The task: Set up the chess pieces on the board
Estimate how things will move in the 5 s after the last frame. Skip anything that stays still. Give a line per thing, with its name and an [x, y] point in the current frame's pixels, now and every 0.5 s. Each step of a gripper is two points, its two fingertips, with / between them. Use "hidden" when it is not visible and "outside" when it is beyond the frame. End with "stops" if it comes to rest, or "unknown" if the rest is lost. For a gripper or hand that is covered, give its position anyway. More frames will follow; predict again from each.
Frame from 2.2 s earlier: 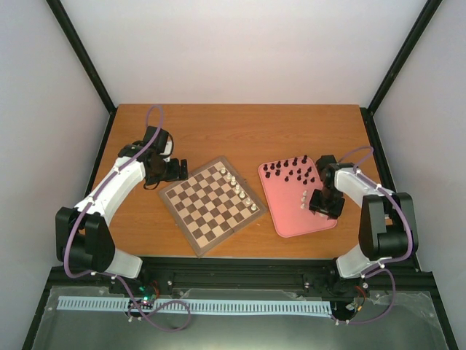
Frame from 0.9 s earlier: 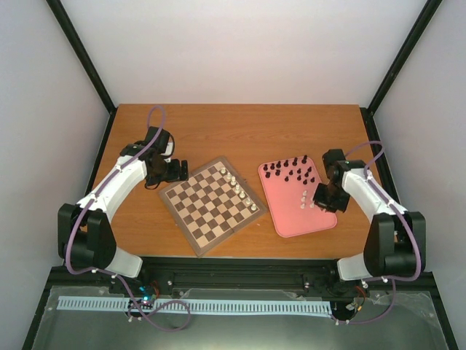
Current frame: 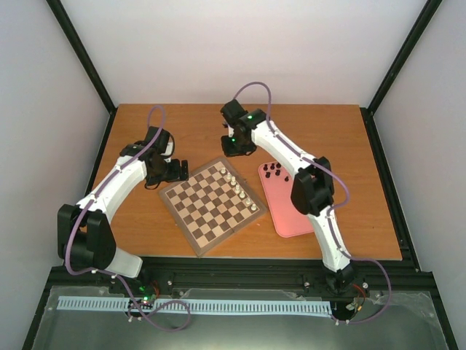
robot's right gripper: [229, 155]/[231, 155] [218, 160]/[220, 159] [217, 163]/[219, 163] [220, 168]/[222, 168] [219, 166]/[221, 165] [219, 167]/[221, 167] [219, 168]/[223, 167] [216, 167]/[223, 165] [214, 162]/[226, 158] [219, 160]/[230, 156] [228, 155]/[244, 149]

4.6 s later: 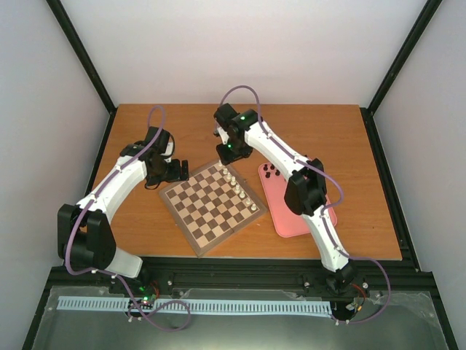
robot's right gripper: [223, 165]/[232, 160] [236, 148]/[260, 141] [284, 178]/[307, 178] [296, 195]/[309, 196] [299, 193]/[307, 194] [300, 192]/[307, 192] [303, 192]/[307, 193] [305, 192]/[306, 192] [298, 174]/[299, 174] [254, 168]/[255, 168] [234, 192]/[235, 192]

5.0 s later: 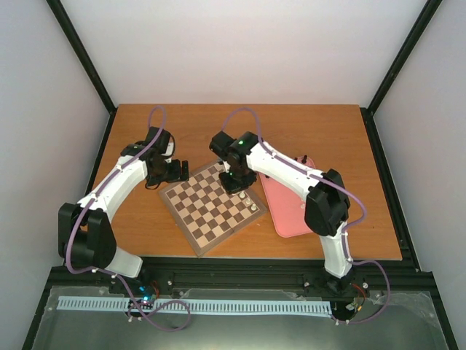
robot's right gripper: [234, 192]/[235, 192] [232, 198]/[232, 197] [234, 198]/[235, 198] [235, 198]/[236, 198] [235, 199]/[237, 198] [232, 199]/[238, 197] [252, 187]/[267, 184] [291, 194]/[305, 194] [296, 198]/[308, 198] [300, 198]/[305, 198] [302, 196]/[303, 196]

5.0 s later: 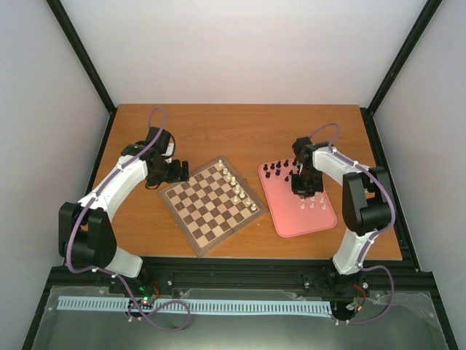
white pawn: [303, 198] hidden hidden [241, 205] stops
robot's left gripper: [164, 180]/[190, 178] [164, 180]/[190, 178] [164, 180]/[190, 178] [164, 180]/[190, 178] [164, 180]/[190, 178] [164, 180]/[189, 178] [164, 180]/[189, 178] [164, 180]/[189, 178] [164, 180]/[190, 178] [164, 175]/[190, 174] [233, 146]/[255, 158]
robot's right gripper: [302, 197]/[304, 197] [262, 180]/[263, 180] [240, 196]/[241, 196] [240, 206]/[241, 205] [241, 207]/[242, 206] [240, 206]/[242, 205] [238, 206]/[243, 204] [234, 198]/[243, 194] [277, 191]/[290, 190] [301, 194]/[313, 197] [312, 174]/[324, 180]

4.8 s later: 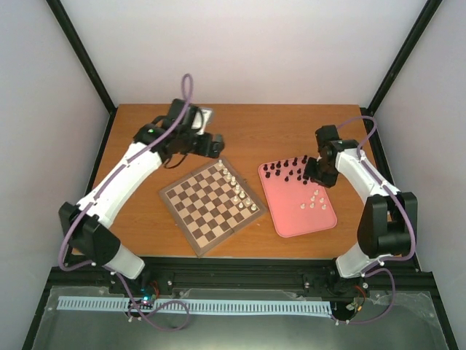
robot's left gripper: [201, 141]/[226, 148] [273, 182]/[287, 198] [296, 193]/[304, 204] [302, 205]/[308, 214] [303, 205]/[307, 211] [302, 205]/[306, 210] [303, 205]/[305, 209] [303, 206]/[304, 206] [291, 178]/[291, 179] [211, 159]/[212, 159] [209, 169]/[209, 170]
robot's right gripper: [306, 179]/[319, 183] [322, 169]/[334, 175] [324, 166]/[336, 173] [327, 170]/[339, 176] [326, 170]/[338, 176] [326, 169]/[338, 176] stops

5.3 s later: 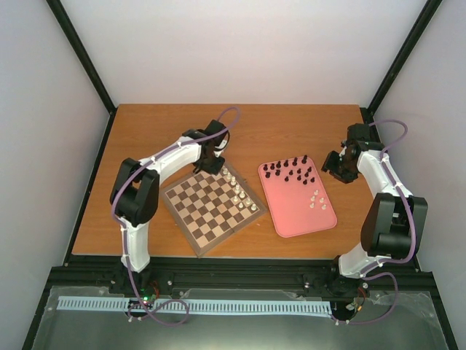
robot's left gripper: [210, 168]/[211, 169] [210, 169]/[211, 169] [211, 168]/[212, 169] [211, 168]/[212, 169] [211, 168]/[214, 170] [209, 167]/[215, 170] [206, 160]/[215, 164] [257, 159]/[265, 166] [297, 205]/[303, 213] [309, 206]/[315, 212] [310, 206]/[315, 210]

